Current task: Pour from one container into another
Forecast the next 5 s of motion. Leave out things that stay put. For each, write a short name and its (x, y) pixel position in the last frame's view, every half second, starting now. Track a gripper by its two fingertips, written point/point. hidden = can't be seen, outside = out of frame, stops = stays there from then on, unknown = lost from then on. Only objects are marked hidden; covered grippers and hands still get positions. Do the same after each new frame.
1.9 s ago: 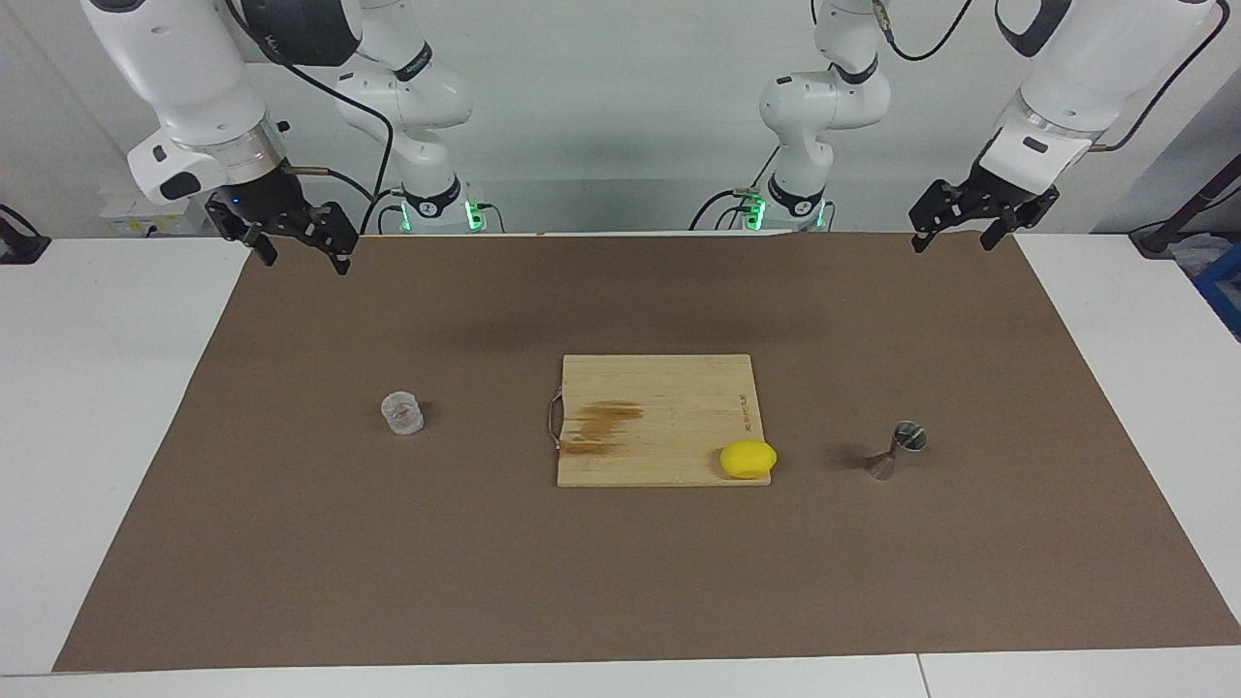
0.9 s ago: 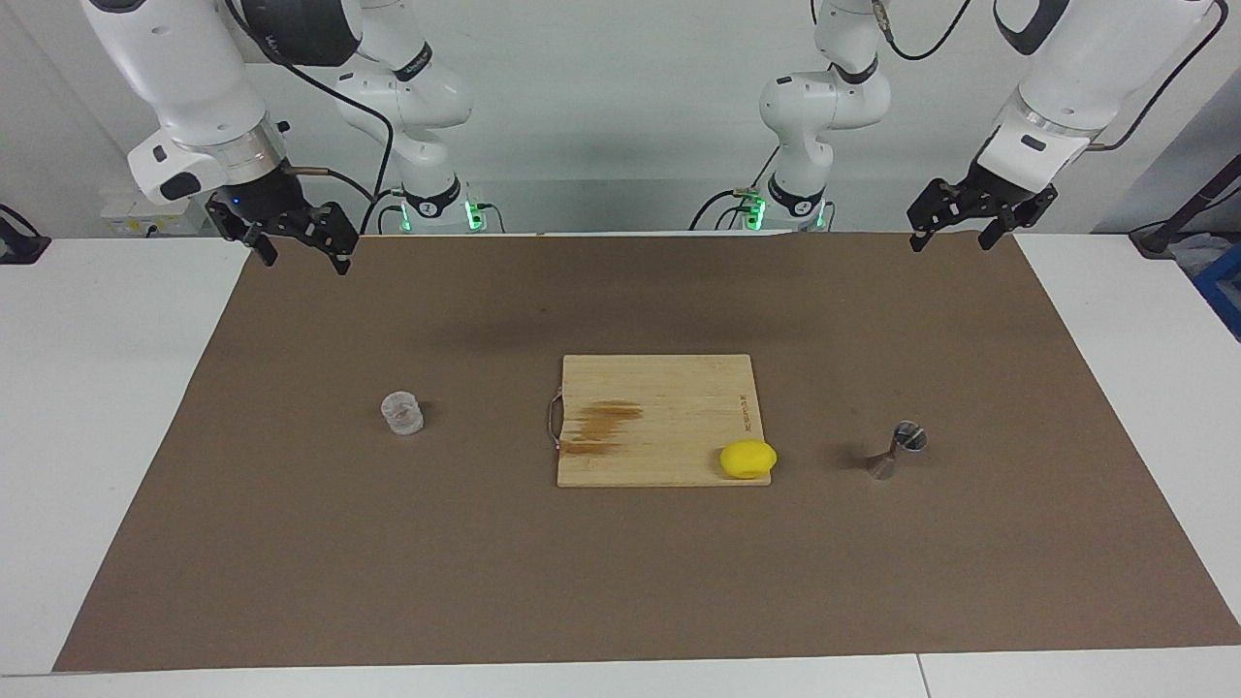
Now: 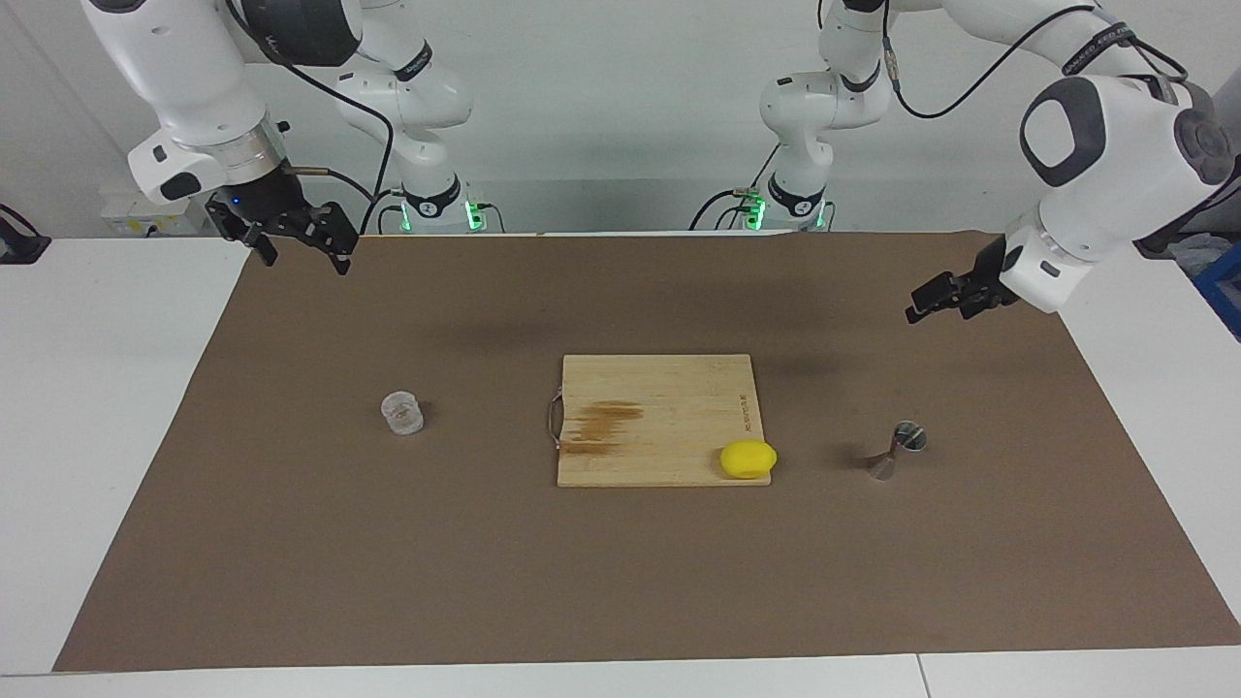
robot's left gripper: (911, 315)/(962, 312) (939, 357)/(966, 341) (949, 400)/(938, 362) (950, 418)/(918, 374) (941, 423)/(904, 378) (934, 427)/(896, 382) (925, 442)/(885, 396) (925, 447)/(883, 402) (938, 456)/(892, 412) stops

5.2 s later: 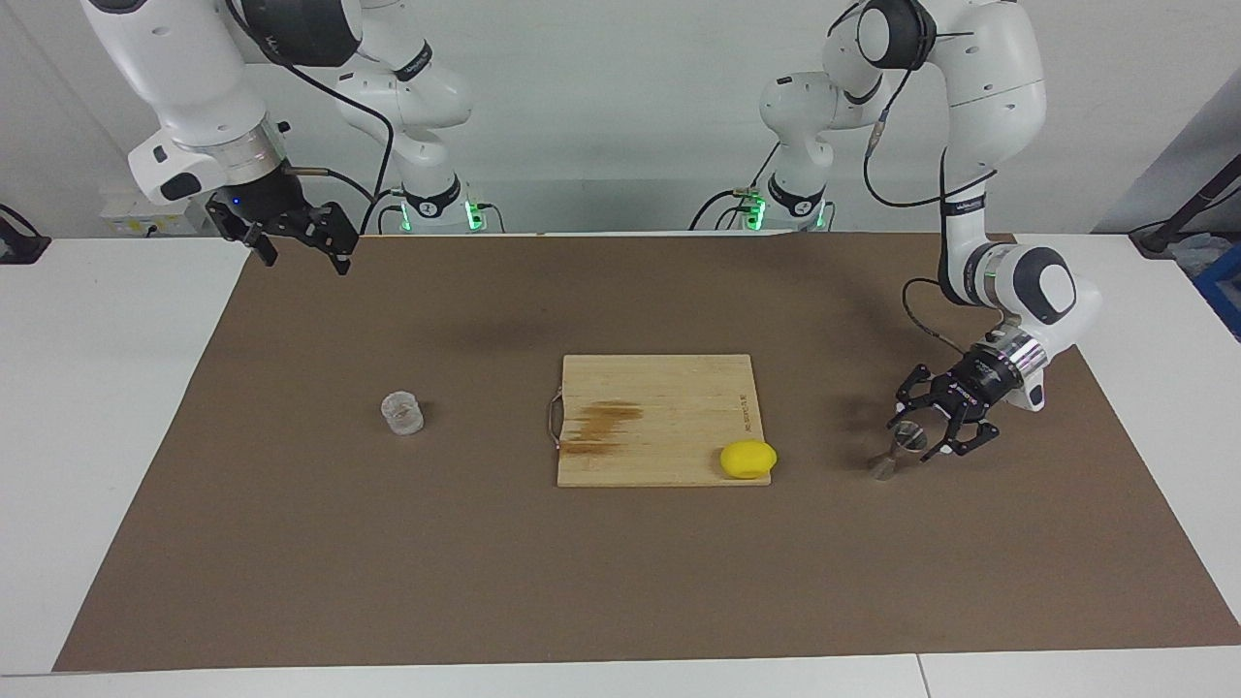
metal jigger: (896, 452) (896, 452) (890, 454) (743, 411) (658, 400) (619, 402) (607, 410) stops
robot's left gripper: (924, 458)/(892, 428) (919, 456)/(894, 432) (888, 450)/(864, 422) (761, 413)/(744, 384) (656, 404)/(642, 375) (609, 404)/(594, 377) (610, 414)/(595, 387) (608, 417)/(594, 392) (607, 420)/(593, 394) (617, 426)/(592, 381) (616, 413)/(589, 366)
robot's right gripper: (275, 260)/(342, 269) (275, 260)/(342, 269) (275, 260)/(343, 269) (276, 260)/(343, 269) (275, 260)/(343, 269) (277, 260)/(344, 268) (278, 261)/(346, 269) (278, 266)/(346, 274) (277, 268)/(345, 276) (279, 265)/(343, 279) (304, 268)/(350, 295)

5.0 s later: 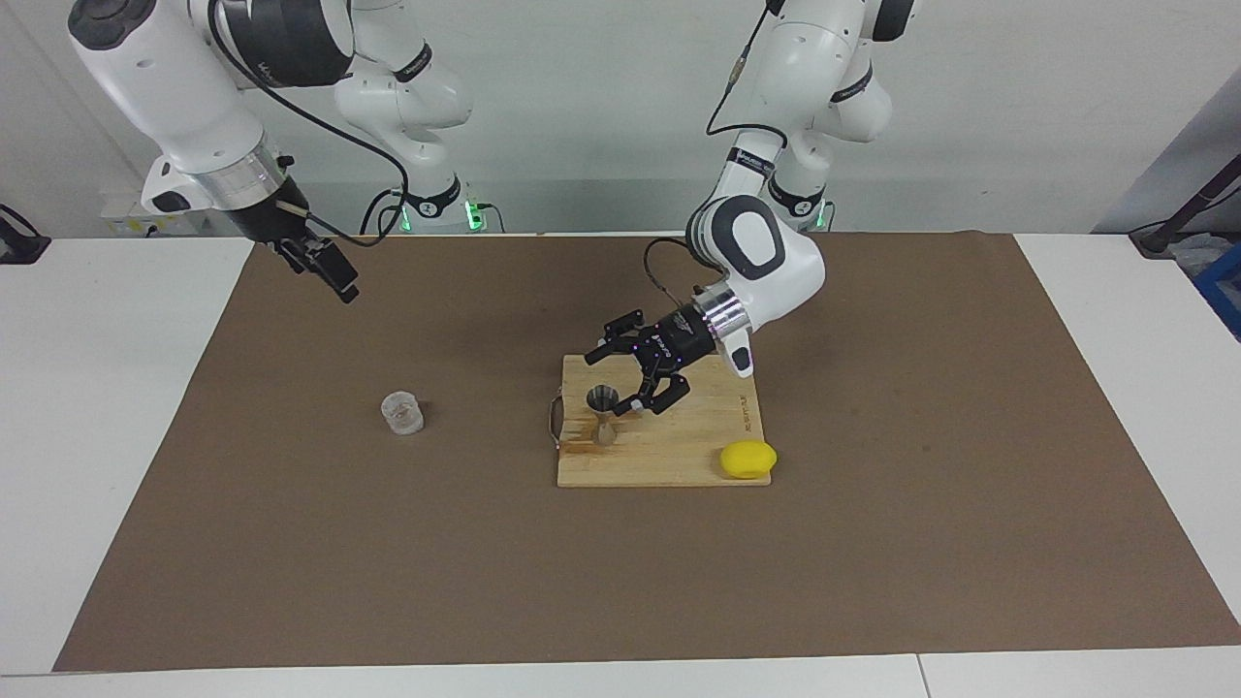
robot's left gripper: (616, 411)/(589, 364) (661, 399)/(640, 354) (749, 408)/(738, 370) (860, 420)/(858, 386) (906, 392)/(925, 361) (905, 351)/(954, 339) (923, 286)/(983, 281) (905, 277)/(967, 274) (921, 260)/(984, 257) stops
robot's right gripper: (305, 270)/(350, 297) (318, 310)/(340, 350) (327, 371)/(335, 418) (340, 392)/(335, 442) (366, 392)/(360, 441) (385, 397)/(377, 444) (398, 395)/(392, 441) (403, 392)/(397, 439) (402, 394)/(396, 439) (410, 395)/(405, 438) (410, 406)/(408, 431)

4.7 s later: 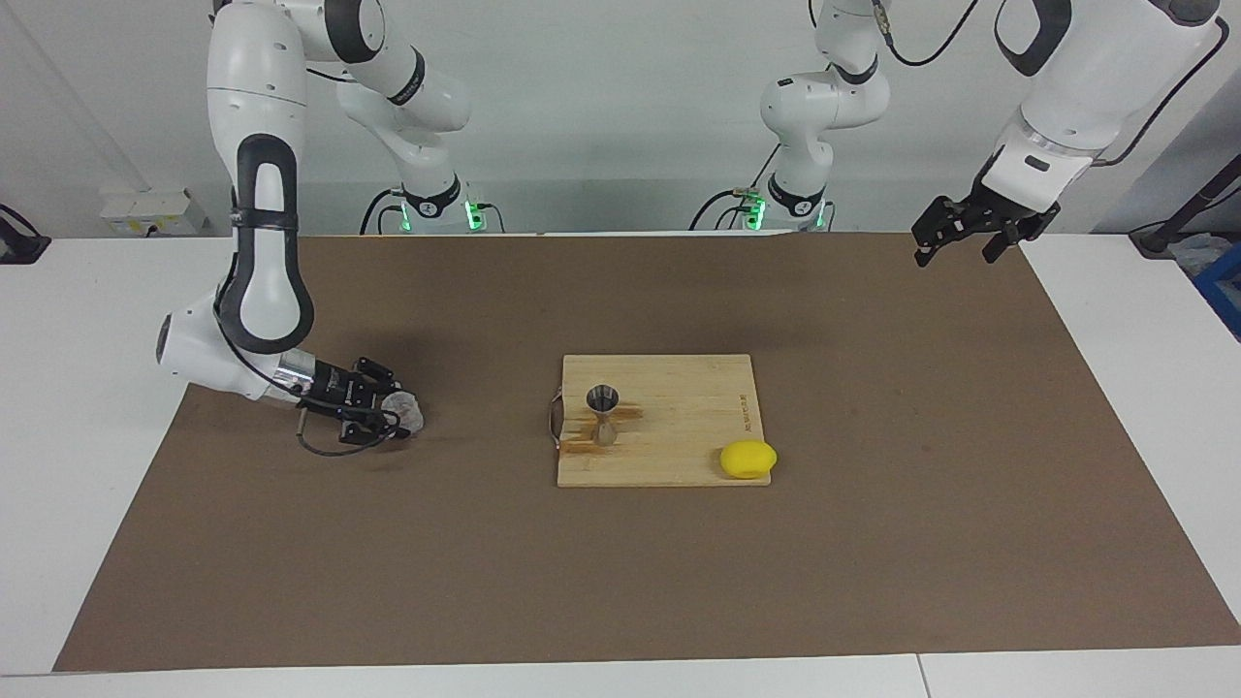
small clear glass: (401, 413) (399, 411) (408, 408) (441, 410) (512, 406) (555, 406) (569, 407) stops
robot's right gripper: (411, 399)/(407, 435) (407, 405)/(404, 430) (425, 404)/(419, 430) (471, 407)/(464, 436) (524, 404)/(519, 432) (553, 406)/(551, 433) (565, 409)/(566, 436) (560, 401)/(565, 427) (562, 397)/(570, 422) stops

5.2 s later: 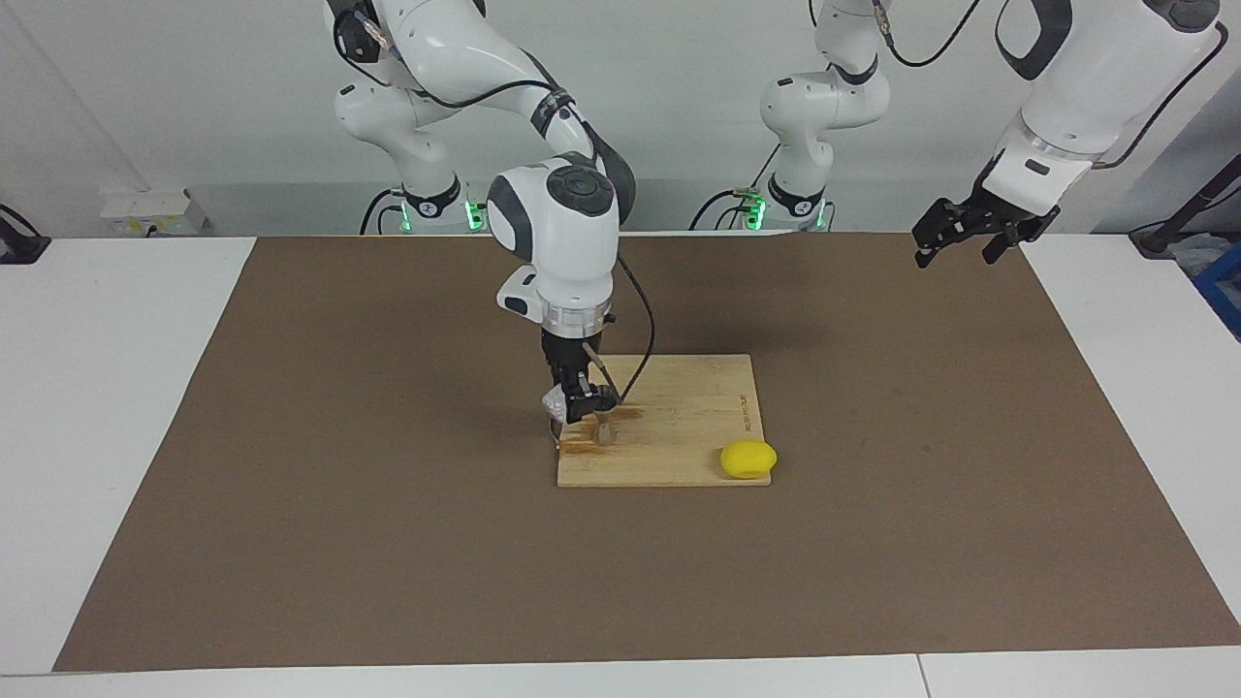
small clear glass: (566, 401) (566, 401) (566, 401) (568, 400) (568, 401) (559, 403) (537, 405) (462, 413) (402, 411) stops
robot's right gripper: (561, 396)/(572, 420) (562, 395)/(573, 419) (562, 395)/(573, 419) (562, 395)/(572, 419) (568, 393)/(577, 417) (554, 399)/(557, 426) (522, 407)/(523, 436) (464, 411)/(463, 440) (410, 407)/(407, 434) (397, 408)/(395, 432) (409, 400)/(408, 425)

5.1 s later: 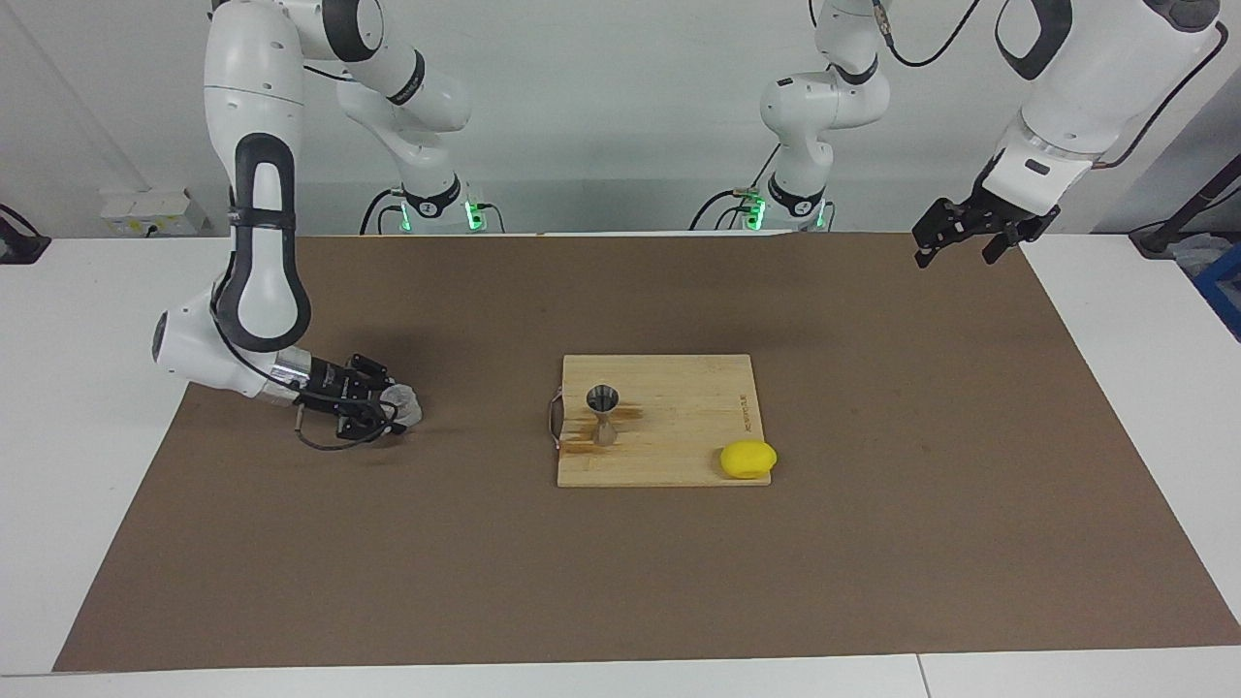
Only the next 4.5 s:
robot's right gripper: (407, 397)/(405, 428) (375, 385)/(369, 430) (362, 358)/(379, 394) (394, 358)/(436, 380) (352, 337)/(405, 352) (268, 293)/(327, 312) (267, 278)/(331, 293) (295, 279)/(362, 288) stops

